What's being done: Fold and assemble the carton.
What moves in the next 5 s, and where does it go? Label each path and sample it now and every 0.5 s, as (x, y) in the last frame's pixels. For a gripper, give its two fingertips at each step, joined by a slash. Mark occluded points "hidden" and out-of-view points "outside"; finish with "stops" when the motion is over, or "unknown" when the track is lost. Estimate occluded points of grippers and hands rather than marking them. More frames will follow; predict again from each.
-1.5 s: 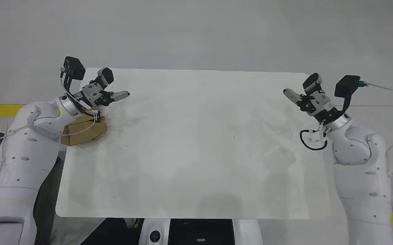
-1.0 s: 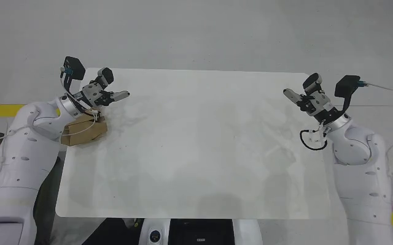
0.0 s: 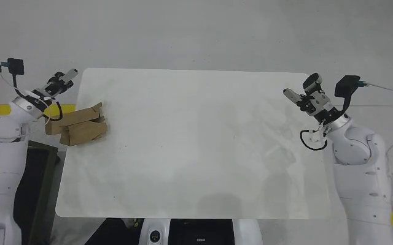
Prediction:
brown cardboard carton: (79, 124) (79, 124) (79, 124) (79, 124) (78, 123) (77, 112) (89, 97) (120, 104) (146, 120) (163, 132) (174, 147)
robot's left gripper: (68, 77)/(76, 71) (29, 88)/(27, 69) (26, 114)/(17, 92) (43, 139)/(35, 117) (56, 136)/(51, 124) (49, 111)/(49, 111) (55, 86)/(55, 85) (95, 87)/(95, 87) (129, 98)/(129, 98) (148, 108)/(148, 108) (163, 121)/(163, 121)
robot's right gripper: (284, 92)/(306, 75) (284, 92)/(306, 75) (284, 92)/(306, 75) (284, 92)/(306, 75) (284, 92)/(306, 75) (284, 92)/(306, 75) (284, 92)/(306, 75) (284, 92)/(306, 75) (284, 92)/(306, 75) (264, 99)/(279, 85) (237, 117)/(240, 99)

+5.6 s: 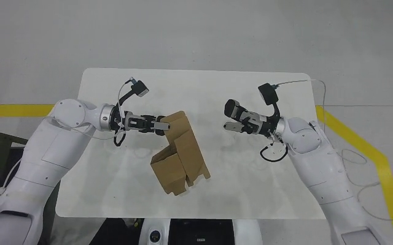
brown cardboard carton: (181, 156) (183, 154) (189, 152) (194, 150) (193, 147) (196, 137) (198, 125) (197, 122) (194, 126) (194, 144) (194, 152)
robot's left gripper: (171, 127)/(171, 127) (173, 127)/(173, 127) (183, 124)/(183, 124) (188, 123)/(188, 123) (187, 117)/(187, 119) (175, 103)/(172, 111) (175, 122)/(173, 136) (180, 131)/(179, 142) (178, 136)/(178, 136) (177, 151)/(177, 151) (174, 157)/(174, 157)
robot's right gripper: (225, 127)/(223, 106) (223, 128)/(221, 108) (210, 141)/(204, 123) (198, 150)/(194, 135) (189, 144)/(189, 144) (197, 128)/(197, 127) (200, 116)/(200, 116) (197, 115)/(197, 115) (204, 120)/(201, 113) (218, 138)/(211, 127) (208, 140)/(206, 137)

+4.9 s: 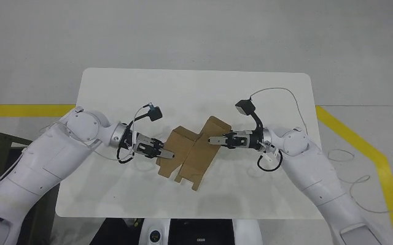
brown cardboard carton: (193, 153) (195, 151) (201, 126) (202, 118) (201, 118) (198, 120) (193, 121) (185, 123) (178, 124) (178, 128) (182, 135)
robot's left gripper: (175, 156)/(175, 157) (175, 150)/(175, 156) (165, 123)/(159, 129) (171, 124)/(164, 124) (171, 124)/(159, 123) (172, 123)/(164, 120) (175, 120)/(173, 118) (174, 118)/(174, 118) (165, 122)/(165, 122) (171, 128)/(171, 128) (175, 137)/(175, 137)
robot's right gripper: (210, 141)/(206, 136) (209, 136)/(209, 136) (220, 116)/(220, 116) (219, 112)/(219, 111) (217, 112)/(217, 112) (215, 113)/(215, 113) (212, 114)/(212, 114) (212, 115)/(212, 115) (225, 130)/(221, 118) (212, 141)/(202, 126) (203, 141)/(195, 127)

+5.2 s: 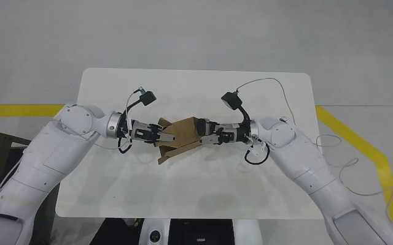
brown cardboard carton: (184, 137) (188, 139) (190, 141) (191, 141) (190, 139) (188, 137) (185, 135) (188, 133) (193, 133) (195, 136) (194, 137)
robot's left gripper: (176, 139)/(176, 139) (176, 141)/(176, 141) (175, 143)/(175, 143) (176, 144)/(176, 145) (170, 132)/(162, 136) (174, 139)/(159, 139) (174, 133)/(160, 135) (173, 133)/(160, 134) (170, 133)/(156, 132) (179, 137)/(162, 133) (180, 135)/(167, 133)
robot's right gripper: (202, 142)/(195, 128) (195, 144)/(189, 133) (188, 143)/(186, 139) (183, 143)/(183, 143) (186, 138)/(186, 138) (183, 136)/(183, 136) (180, 136)/(180, 136) (180, 136)/(180, 136) (189, 132)/(189, 132) (183, 137)/(183, 136) (187, 135)/(187, 135)

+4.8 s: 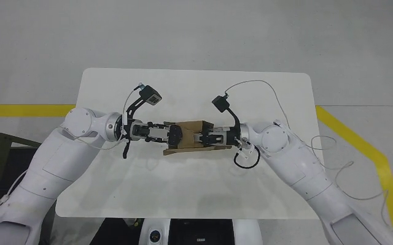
brown cardboard carton: (195, 137) (192, 138) (188, 144) (192, 134) (194, 123) (189, 119) (192, 119) (203, 126) (201, 135) (197, 136) (194, 137)
robot's left gripper: (182, 136)/(168, 135) (175, 130)/(163, 127) (173, 128)/(160, 123) (173, 130)/(163, 127) (176, 141)/(168, 141) (180, 145)/(172, 145) (177, 142)/(170, 142) (161, 129)/(158, 128) (159, 131)/(167, 133) (163, 135)/(172, 138) (166, 134)/(174, 137)
robot's right gripper: (184, 137)/(184, 137) (186, 139)/(186, 139) (180, 147)/(180, 147) (186, 134)/(186, 134) (189, 120)/(189, 120) (180, 124)/(180, 124) (182, 121)/(182, 121) (201, 126)/(201, 126) (197, 135)/(197, 135) (194, 136)/(194, 136) (188, 139)/(188, 138)

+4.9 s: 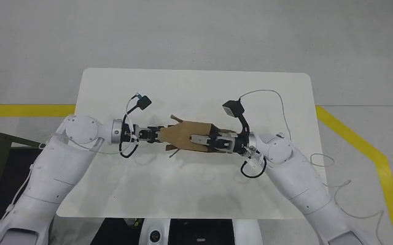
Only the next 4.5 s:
brown cardboard carton: (195, 137) (189, 137) (189, 135) (197, 129) (195, 131) (192, 134) (193, 138) (195, 143) (193, 145) (192, 143)
robot's left gripper: (165, 135)/(174, 137) (169, 132)/(177, 135) (170, 132)/(178, 135) (165, 135)/(173, 138) (166, 137)/(173, 140) (168, 140)/(176, 143) (166, 137)/(174, 139) (161, 130)/(168, 131) (166, 139)/(173, 141) (168, 139)/(175, 141)
robot's right gripper: (189, 138)/(189, 138) (183, 142)/(183, 142) (182, 141)/(182, 140) (194, 127)/(194, 127) (189, 132)/(189, 132) (184, 137)/(184, 137) (188, 138)/(188, 138) (188, 154)/(188, 154) (186, 148)/(186, 148) (182, 150)/(181, 150)

